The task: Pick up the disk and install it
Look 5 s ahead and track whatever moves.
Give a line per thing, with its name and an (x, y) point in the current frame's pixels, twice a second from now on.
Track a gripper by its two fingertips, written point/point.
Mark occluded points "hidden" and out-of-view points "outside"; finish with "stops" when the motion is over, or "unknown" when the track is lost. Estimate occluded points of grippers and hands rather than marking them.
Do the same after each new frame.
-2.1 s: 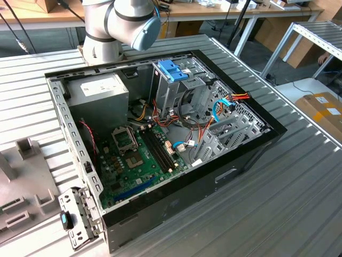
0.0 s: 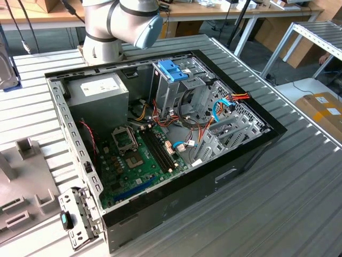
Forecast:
hard disk in blue caddy: (0, 55) (11, 52) (23, 49) (34, 47) (45, 46) (56, 47) (67, 47) (78, 47) (88, 49) (95, 50) (103, 51)
gripper: outside outside outside (9, 23)/(15, 34) (31, 24)/(37, 34) (44, 24)/(50, 34) (55, 25)/(61, 35) (64, 26)/(71, 36) (73, 27)/(80, 37) (83, 29)/(90, 39) (90, 31)/(97, 41)

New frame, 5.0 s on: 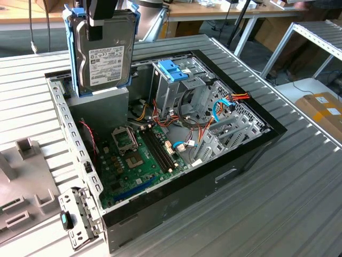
hard disk in blue caddy: (103, 51) (112, 53) (120, 55) (129, 56) (138, 58) (147, 60) (157, 62) (166, 64) (173, 65) (180, 66) (188, 67)
gripper: (90, 31)/(97, 41) (100, 33)/(107, 42) (109, 35)/(117, 44) (120, 37)/(128, 46) (127, 38)/(135, 48) (137, 40)/(145, 50) (145, 42)/(154, 52) (158, 45)/(166, 55) (165, 47)/(174, 56) (174, 48)/(183, 57) (184, 49)/(193, 59)

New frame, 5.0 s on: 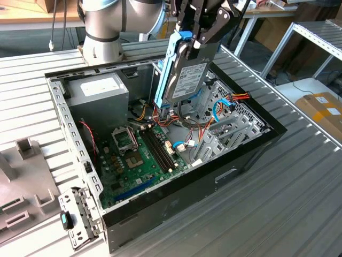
hard disk in blue caddy: (188, 67) (194, 71) (199, 76) (205, 80) (207, 82) (207, 82) (208, 83) (211, 85) (213, 88) (217, 92) (222, 97)
gripper: (184, 49)/(193, 59) (190, 52)/(200, 62) (196, 57)/(206, 67) (204, 63)/(214, 73) (204, 63)/(214, 73) (204, 63)/(214, 73) (205, 64)/(215, 74) (207, 67)/(218, 77) (210, 70)/(221, 80) (214, 73)/(225, 84) (220, 79)/(231, 90)

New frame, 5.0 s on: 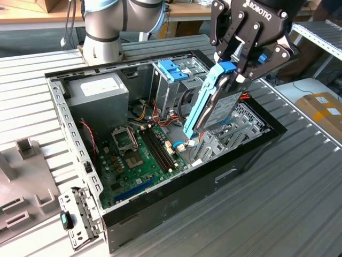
hard disk in blue caddy: (222, 97) (228, 98) (233, 99) (238, 100) (243, 101) (246, 101) (247, 101) (249, 100) (249, 100) (247, 100) (246, 100)
gripper: (220, 79)/(231, 90) (227, 84)/(238, 95) (233, 85)/(245, 96) (242, 85)/(254, 96) (249, 83)/(261, 93) (255, 81)/(266, 92) (255, 81)/(267, 91) (255, 81)/(267, 91) (255, 81)/(267, 91) (253, 82)/(264, 92) (251, 80)/(262, 90)

